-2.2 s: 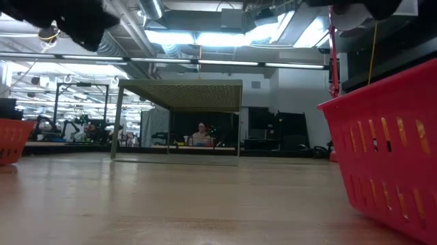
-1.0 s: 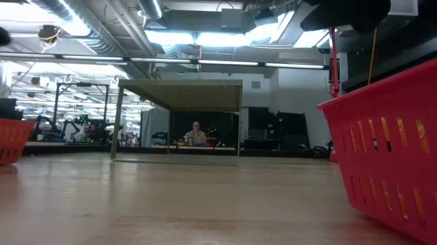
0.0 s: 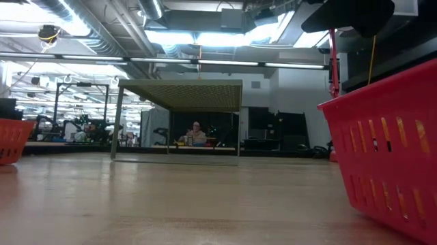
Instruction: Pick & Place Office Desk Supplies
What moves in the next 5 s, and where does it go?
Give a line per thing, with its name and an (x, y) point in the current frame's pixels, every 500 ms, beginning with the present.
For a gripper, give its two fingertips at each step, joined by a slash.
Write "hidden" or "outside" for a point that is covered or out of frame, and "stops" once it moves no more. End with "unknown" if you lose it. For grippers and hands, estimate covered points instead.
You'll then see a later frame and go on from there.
orange plastic basket: (8, 141) (8, 141) (7, 140) (5, 120) (31, 66) (87, 33) (134, 41) (162, 57) (178, 66) (190, 63) (190, 70)
left gripper: outside outside outside outside outside (89, 23)/(92, 20) (111, 35)/(115, 33) (140, 54)/(144, 51) (152, 69)/(156, 67) (164, 61)/(168, 58) (165, 69)/(169, 67)
right gripper: (301, 28)/(305, 32) (302, 28)/(305, 32) (302, 28)/(306, 32) (302, 28)/(306, 32) (303, 28)/(306, 32) (304, 28)/(307, 32) (305, 28)/(308, 32) (305, 35)/(308, 39) (301, 44)/(305, 48) (290, 27)/(294, 33) (290, 25)/(294, 31)

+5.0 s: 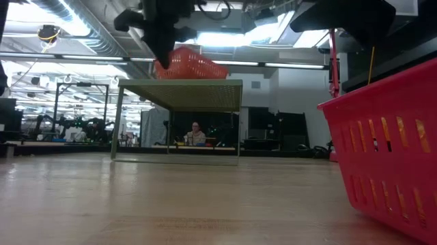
left gripper: (165, 69)/(169, 67) (160, 75)/(165, 72) (158, 73)/(170, 69) (175, 44)/(186, 45) (193, 52)/(200, 49) (201, 58)/(208, 55) (202, 64)/(212, 62) (203, 70)/(216, 69) (203, 66)/(216, 66) (204, 68)/(216, 68) (204, 72)/(214, 73)
right gripper: (290, 25)/(294, 31) (292, 24)/(296, 30) (293, 25)/(297, 31) (293, 25)/(297, 31) (281, 21)/(285, 26) (281, 15)/(285, 20) (291, 7)/(295, 12) (300, 0)/(304, 3) (302, 0)/(305, 4) stops

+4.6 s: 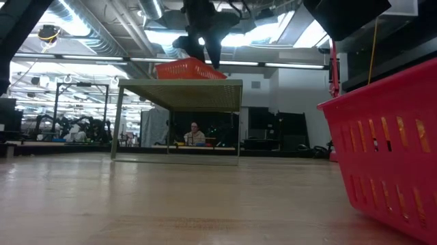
orange plastic basket: (190, 75) (189, 75) (188, 75) (194, 77) (199, 81) (198, 83) (196, 83) (200, 82) (200, 84) hidden hidden
left gripper: (203, 69)/(216, 69) (205, 73)/(213, 74) (206, 77)/(210, 79) (203, 78)/(206, 80) (198, 80)/(201, 81) (194, 81)/(197, 81) (193, 80)/(196, 81) (197, 81)/(199, 81) (196, 82)/(199, 83) (194, 86)/(197, 86) (193, 88)/(197, 89)
right gripper: (302, 1)/(306, 5) (303, 2)/(306, 6) (303, 2)/(307, 6) (304, 3)/(307, 7) (305, 6)/(309, 10) (300, 12)/(304, 17) (293, 18)/(298, 24) (293, 18)/(298, 24) (293, 18)/(298, 24) (291, 20)/(296, 26) (290, 21)/(295, 27)

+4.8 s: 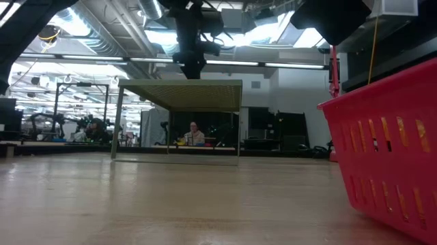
red plastic basket: (403, 153) (403, 153) (403, 153) (403, 153) (403, 153) (403, 153) (403, 153) (403, 153) (402, 151) (396, 140) (389, 129)
left gripper: (193, 88)/(197, 89) (192, 88)/(197, 89) (197, 79)/(203, 81) (210, 59)/(215, 61) (220, 42)/(225, 46) outside outside outside outside outside outside
right gripper: (290, 21)/(295, 27) (290, 21)/(295, 27) (289, 19)/(294, 26) (287, 15)/(292, 22) (285, 12)/(291, 18) outside outside outside outside outside outside

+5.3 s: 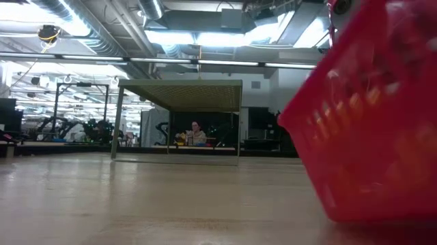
red plastic basket: (386, 122) (331, 65) (277, 7) (235, 33) (201, 56) (196, 66) (194, 69) (194, 77) stops
right gripper: outside outside outside outside (196, 46)/(200, 44) (192, 59)/(196, 57) (190, 62)/(194, 60) (189, 74)/(194, 72) (188, 73)/(193, 70) (183, 53)/(193, 52) (187, 24)/(198, 24)

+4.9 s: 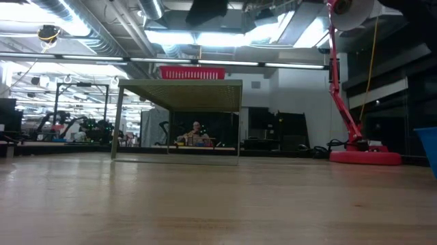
blue plastic basket: (433, 151) (433, 151) (433, 151) (433, 151) (433, 151) (433, 151) (433, 151) (429, 153) (411, 131) (345, 36) (262, 26)
right gripper: (187, 24)/(198, 24) outside outside outside outside outside outside outside outside outside (250, 11)/(255, 8)

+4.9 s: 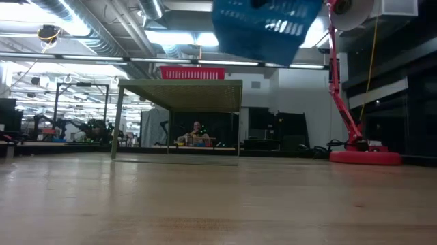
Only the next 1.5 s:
blue plastic basket: (266, 24) (245, 34) (224, 43) (211, 49)
right gripper: (254, 8)/(258, 5) (236, 20)/(240, 17) (218, 32)/(222, 30) (208, 39)/(212, 37)

